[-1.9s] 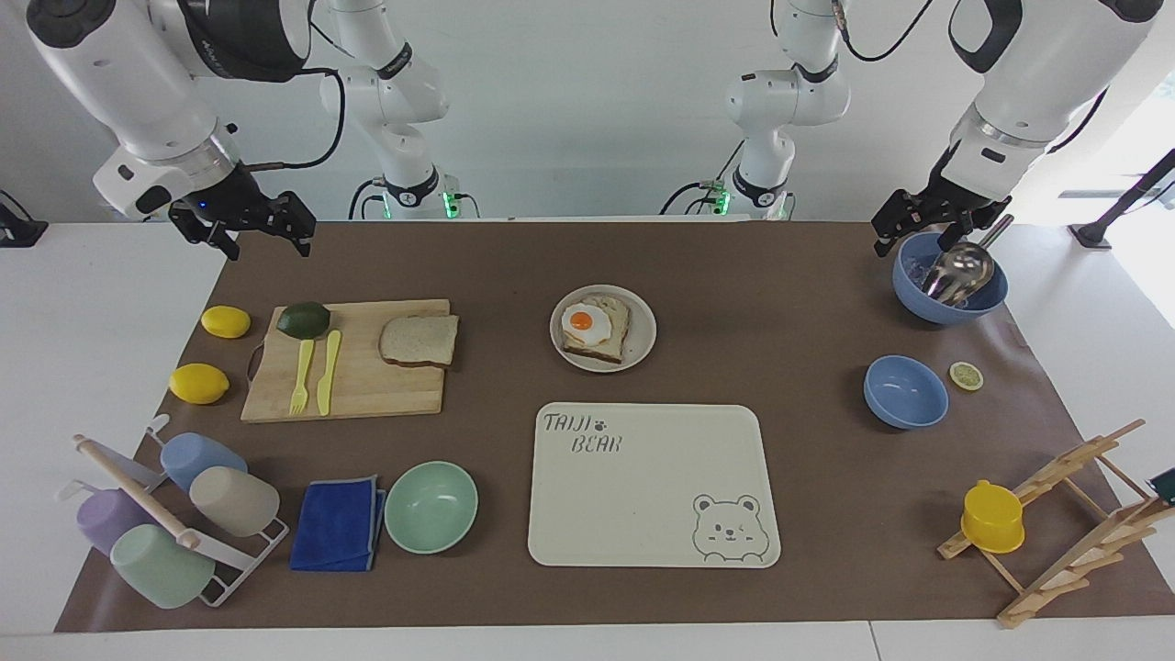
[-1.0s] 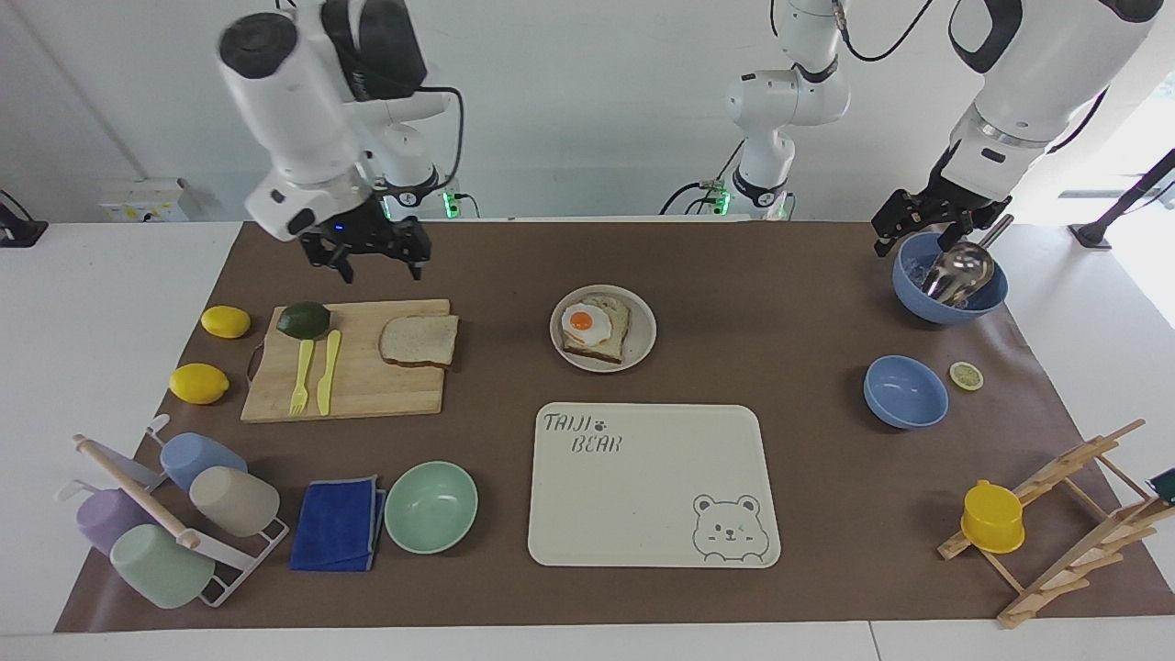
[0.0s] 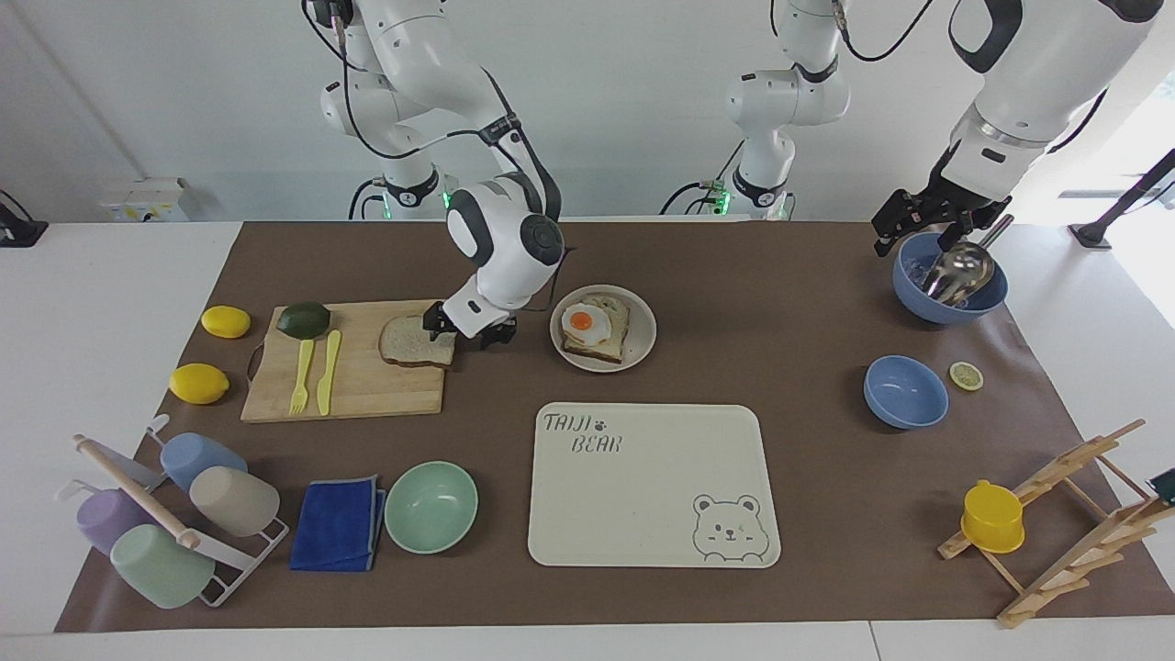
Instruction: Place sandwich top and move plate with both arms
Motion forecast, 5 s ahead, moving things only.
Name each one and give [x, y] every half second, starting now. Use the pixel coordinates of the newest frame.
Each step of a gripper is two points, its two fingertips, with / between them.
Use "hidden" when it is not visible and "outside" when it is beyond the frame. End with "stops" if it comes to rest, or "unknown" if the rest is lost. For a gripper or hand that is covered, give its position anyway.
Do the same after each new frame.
plain bread slice: [419, 340] [419, 340] [418, 340] [415, 340] [532, 321] [574, 321] [582, 322] stops
robot's left gripper: [885, 250]/[946, 243] [885, 250]/[946, 243] [885, 250]/[946, 243] [885, 250]/[946, 243] [885, 250]/[946, 243] [885, 250]/[946, 243] [885, 250]/[946, 242] [885, 249]/[945, 242] [877, 251]/[938, 244] [796, 270]/[850, 268] [688, 297]/[733, 296]
robot's right gripper: [433, 338]/[480, 346] [430, 339]/[466, 345] [431, 339]/[460, 344] [441, 337]/[446, 338] [549, 303]/[553, 303] [596, 307]/[600, 307] [602, 305]/[610, 305] [599, 307]/[622, 306] [543, 316]/[594, 317] [378, 299]/[440, 302] [251, 258]/[320, 259]

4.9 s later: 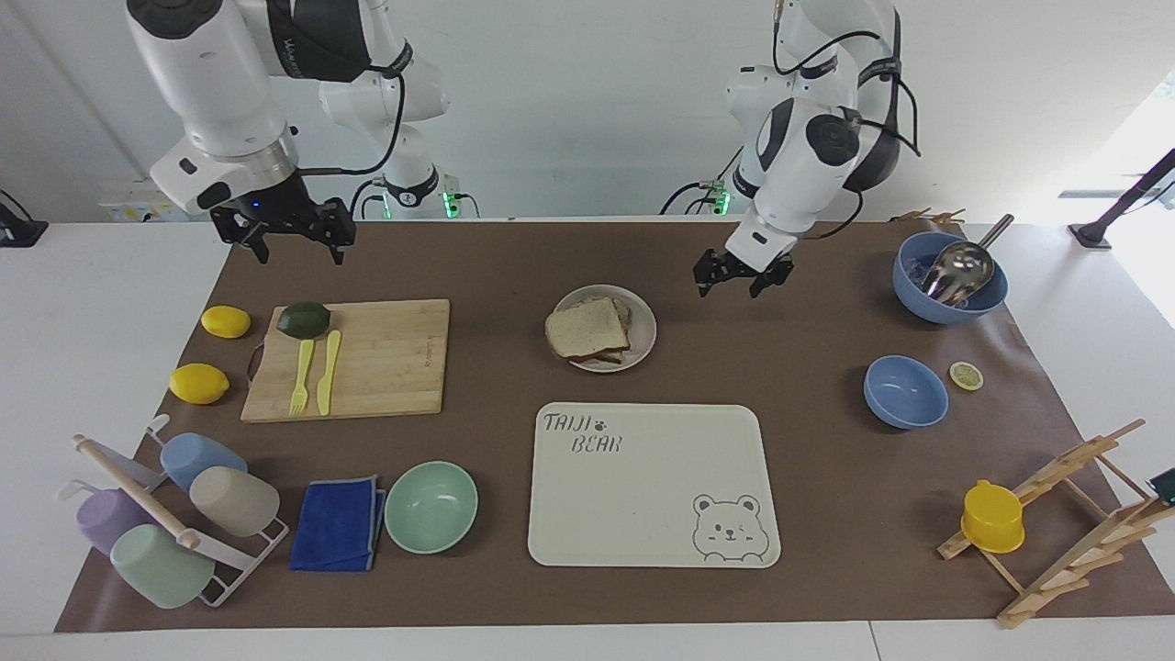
plain bread slice: [586, 330] [586, 330] [586, 330] [586, 330] [585, 328] [585, 334] [606, 363] [629, 425] [635, 477] [634, 485] [633, 488]
round beige plate: [602, 329] [602, 329] [602, 329] [602, 329] [602, 328] [606, 332] [629, 357] [650, 416] [654, 468] stops
bread slice with fried egg: [595, 327] [595, 327] [595, 327] [595, 327] [596, 326] [601, 331] [623, 357] [642, 415] [646, 464] [644, 471] [643, 474]
robot's left gripper: [711, 291]/[759, 290] [651, 313]/[695, 313] [650, 318]/[687, 320] [648, 319]/[678, 321] [650, 323]/[659, 323] [652, 323]/[655, 323] [687, 340]/[689, 340] [717, 410]/[719, 409] [712, 448]/[714, 447] [706, 454]/[724, 451] [754, 434]/[798, 426]
robot's right gripper: [270, 258]/[339, 260] [244, 262]/[314, 263] stops

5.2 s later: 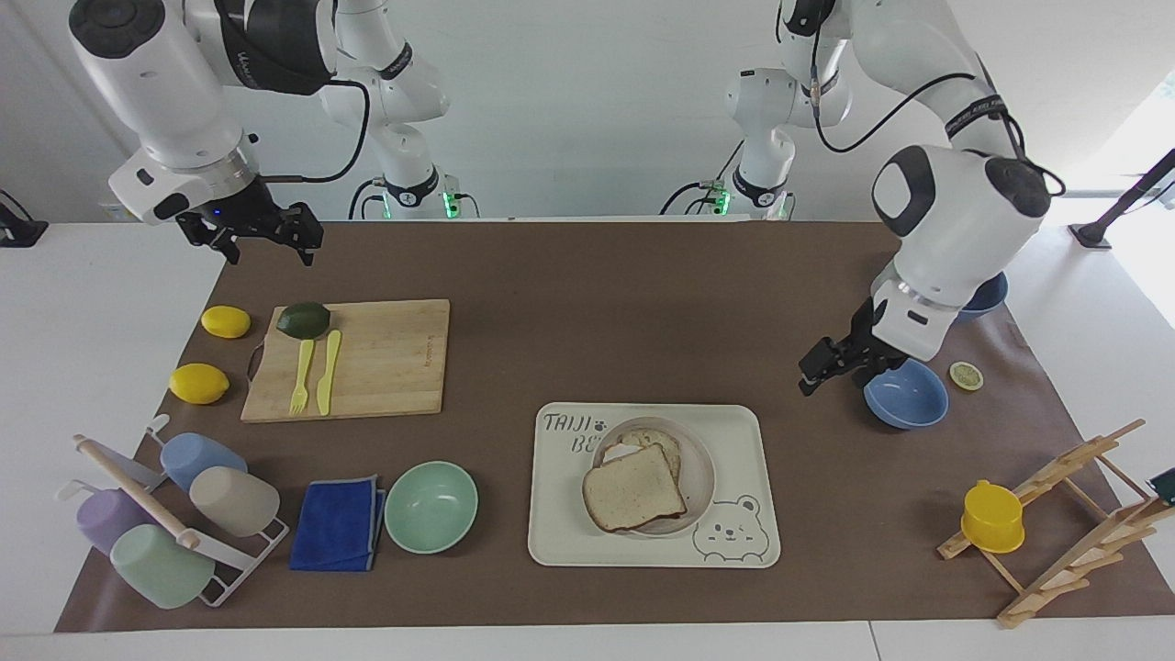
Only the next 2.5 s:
robot's left gripper: [807, 393]/[857, 384] [891, 290]/[945, 279] [861, 241]/[917, 234] [863, 249]/[920, 245] [879, 237]/[939, 233] [876, 245]/[935, 240]

